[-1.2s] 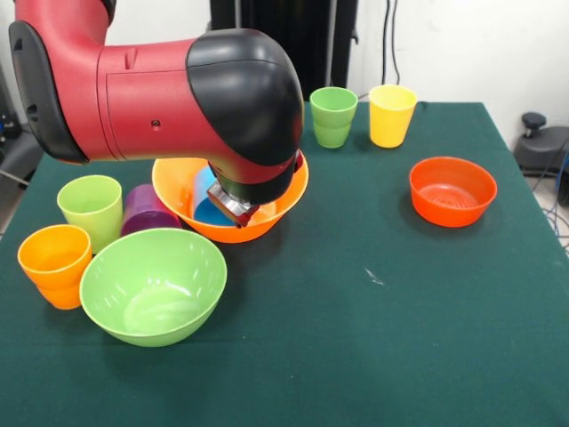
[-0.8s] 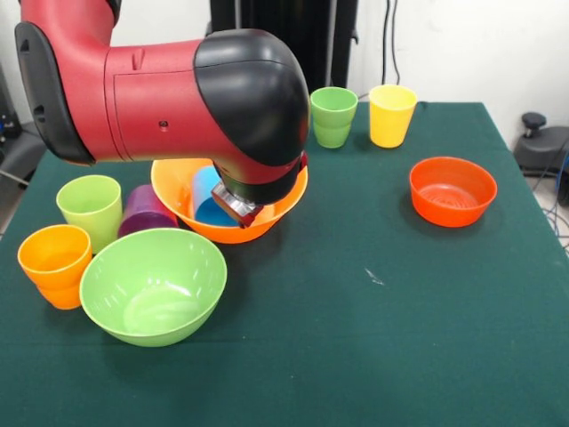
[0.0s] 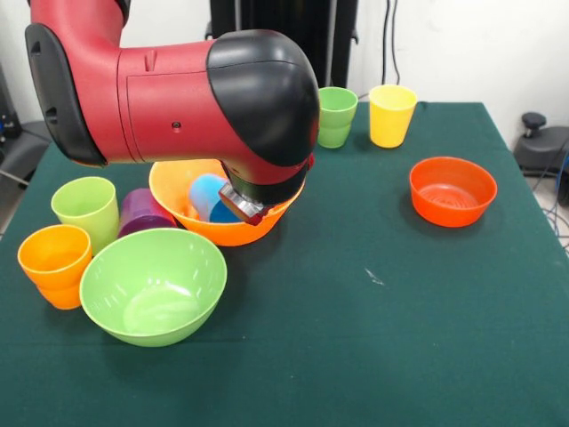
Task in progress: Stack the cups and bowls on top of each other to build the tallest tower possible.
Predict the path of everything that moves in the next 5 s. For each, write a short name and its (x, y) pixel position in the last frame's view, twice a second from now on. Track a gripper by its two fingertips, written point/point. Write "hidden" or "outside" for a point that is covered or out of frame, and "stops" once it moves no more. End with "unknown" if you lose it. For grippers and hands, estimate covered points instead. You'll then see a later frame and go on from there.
gripper: (272, 206)/(269, 209) (271, 207)/(271, 207) (271, 207)/(271, 207) (264, 205)/(264, 205) (253, 188)/(253, 188) (248, 180)/(248, 180) (258, 208)/(258, 208) (276, 198)/(252, 221) (277, 196)/(253, 220) (266, 191)/(241, 214) (220, 174)/(191, 194)

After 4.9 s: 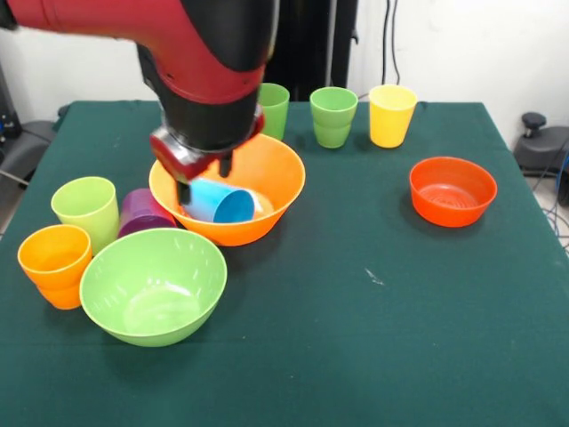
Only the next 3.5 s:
gripper: (227, 178)/(198, 198) (166, 131)/(129, 140) (162, 57)/(118, 40) (189, 39)/(148, 13) (187, 52)/(149, 29) (168, 37)/(132, 12) (152, 20)/outside (155, 19)/outside

